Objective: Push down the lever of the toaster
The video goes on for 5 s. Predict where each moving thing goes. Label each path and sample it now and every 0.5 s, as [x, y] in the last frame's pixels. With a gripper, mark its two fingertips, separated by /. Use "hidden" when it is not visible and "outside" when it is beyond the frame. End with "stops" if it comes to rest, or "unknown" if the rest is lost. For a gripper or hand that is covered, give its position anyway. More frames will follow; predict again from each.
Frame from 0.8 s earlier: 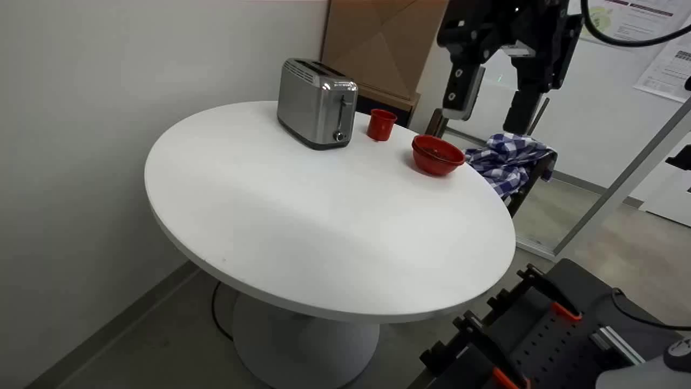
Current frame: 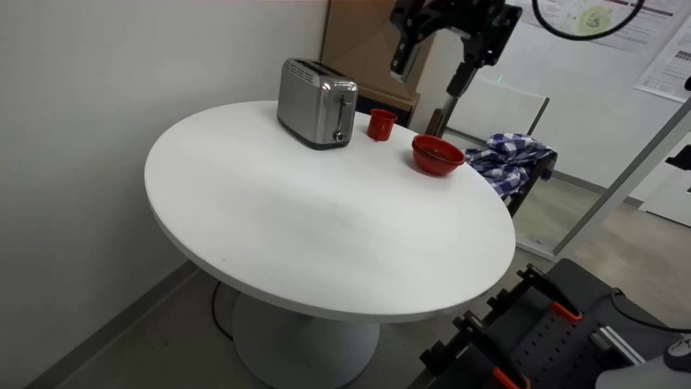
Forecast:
black toaster lever: [348, 103] [348, 103] [348, 103] [348, 103] [348, 103] [348, 103] [348, 103] [348, 103] [347, 105] [346, 110] [343, 123]
gripper: [450, 93]/[400, 78] [401, 66]/[358, 54] [382, 52]/[343, 41] [368, 54]/[347, 48] [362, 63]/[361, 63] [355, 75]/[354, 75] [349, 83]/[348, 83] [347, 88]/[347, 88] [343, 96]/[343, 96] [343, 105]/[343, 105] [343, 119]/[342, 119]

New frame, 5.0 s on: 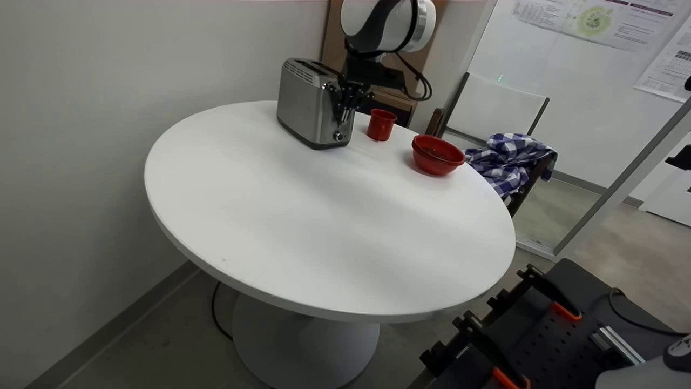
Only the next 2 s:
gripper: [343, 119]/[342, 119] [341, 124]/[341, 124] [344, 124]/[338, 123] [353, 114]/[328, 107] [367, 98]/[334, 87]

